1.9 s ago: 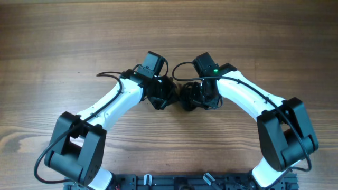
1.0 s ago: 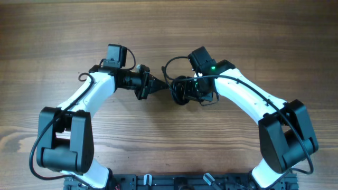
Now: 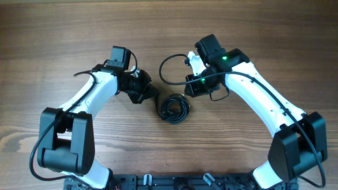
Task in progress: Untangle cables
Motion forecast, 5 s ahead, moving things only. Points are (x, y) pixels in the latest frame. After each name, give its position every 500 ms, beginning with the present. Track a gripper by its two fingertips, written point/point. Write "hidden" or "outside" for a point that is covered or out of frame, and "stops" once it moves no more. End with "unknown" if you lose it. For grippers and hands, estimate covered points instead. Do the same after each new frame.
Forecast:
coiled black cable: (173, 108) (173, 108) (176, 107) (179, 107) (181, 107) (183, 107) (185, 104) (185, 100) (185, 97) (185, 93) (184, 89)
robot's left gripper: (159, 93)/(159, 93) (158, 99)/(159, 98) (167, 103)/(167, 103) (162, 102)/(163, 101) (173, 101)/(178, 100) (175, 101)/(175, 101) (175, 99)/(175, 99) stops
robot's right gripper: (184, 93)/(189, 92) (187, 126)/(188, 126) (182, 110)/(183, 110) (187, 108)/(188, 109) (186, 117)/(189, 120) (184, 120)/(187, 123) (185, 115)/(189, 118) (182, 111)/(186, 114) (181, 108)/(184, 112) (181, 103)/(184, 107) (181, 100)/(185, 104)

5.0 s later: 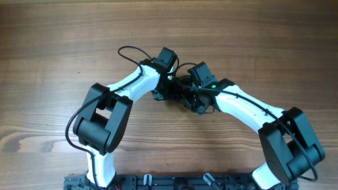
coiled black cable: (184, 89) (183, 85) (183, 83) (185, 81) (185, 81) (185, 81) (184, 80) stops
robot's left gripper: (176, 98)/(176, 98) (175, 97)/(175, 97) (175, 96)/(175, 96) (172, 76)/(173, 76) (176, 81)/(176, 81) (175, 85)/(175, 85) stops
robot's right gripper: (181, 100)/(185, 104) (182, 94)/(186, 98) (182, 93)/(187, 96) (185, 91)/(189, 93) (184, 89)/(188, 92) (183, 91)/(187, 94) (179, 88)/(183, 91) (182, 89)/(186, 92) (173, 95)/(176, 97) (182, 89)/(182, 89) (181, 89)/(182, 89)

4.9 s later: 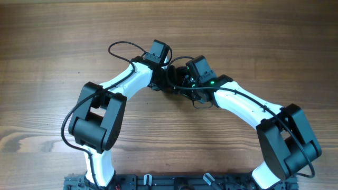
robot's right gripper: (182, 90)/(182, 90) (180, 87)/(181, 88) (177, 87)/(179, 88) (175, 85)/(178, 87) (174, 85)/(176, 86) (174, 84)/(177, 87) (176, 85)/(176, 85) (177, 87)/(177, 87) (178, 86)/(178, 86) (196, 75)/(196, 75) (199, 72)/(200, 75)

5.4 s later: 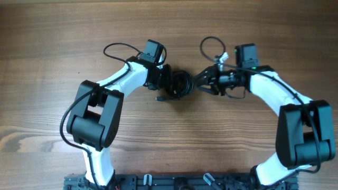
coiled black cable: (180, 84) (180, 84) (180, 82) (180, 80) (174, 88) (175, 88) stops
robot's right gripper: (191, 81)/(195, 86) (179, 93)/(183, 96) (184, 89)/(187, 90) (184, 90)/(184, 90) (175, 88)/(175, 88) (181, 89)/(183, 90) (185, 93)/(189, 94) (184, 97)/(187, 98) (180, 85)/(186, 86) (182, 89)/(188, 90) (182, 90)/(188, 90)

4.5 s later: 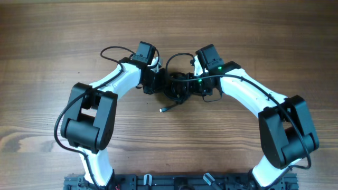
coiled black cable: (177, 88) (177, 88) (178, 88) (178, 88) (176, 88) (175, 88) (174, 89) (174, 89) (169, 89) stops
robot's left gripper: (170, 88)/(170, 88) (170, 88)/(170, 88) (170, 88)/(170, 88) (170, 88)/(170, 88) (170, 88)/(170, 88) (168, 88)/(169, 88) (168, 88)/(168, 88) (168, 88)/(168, 88) (167, 81)/(167, 81) (155, 99)/(159, 98) (157, 102)/(165, 102)
robot's right gripper: (182, 89)/(188, 90) (182, 90)/(188, 90) (184, 91)/(188, 92) (183, 92)/(186, 93) (184, 92)/(186, 93) (182, 93)/(183, 93) (172, 94)/(174, 95) (175, 93)/(175, 93) (167, 90)/(167, 90) stops

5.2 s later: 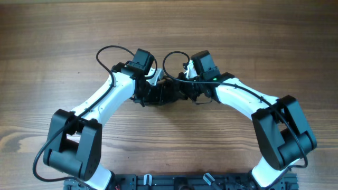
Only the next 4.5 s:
coiled black cable: (168, 91) (169, 90) (170, 89) (169, 90) (170, 89) (168, 85) (169, 87) (174, 102) (171, 110) (171, 110)
robot's left gripper: (158, 103)/(165, 103) (161, 104)/(163, 104) (160, 101)/(160, 101) (155, 95)/(155, 95) (156, 94)/(156, 94) (155, 90)/(155, 90) (138, 70)/(138, 70) (132, 76)/(139, 74) (127, 91)/(135, 86) (126, 97)/(138, 90)
robot's right gripper: (166, 92)/(166, 92) (166, 92)/(166, 92) (168, 95)/(168, 95) (169, 96)/(169, 96) (166, 94)/(166, 94) (165, 92)/(165, 92) (165, 95)/(165, 95) (165, 93)/(166, 96) (162, 85)/(169, 93) (174, 90)/(191, 96)

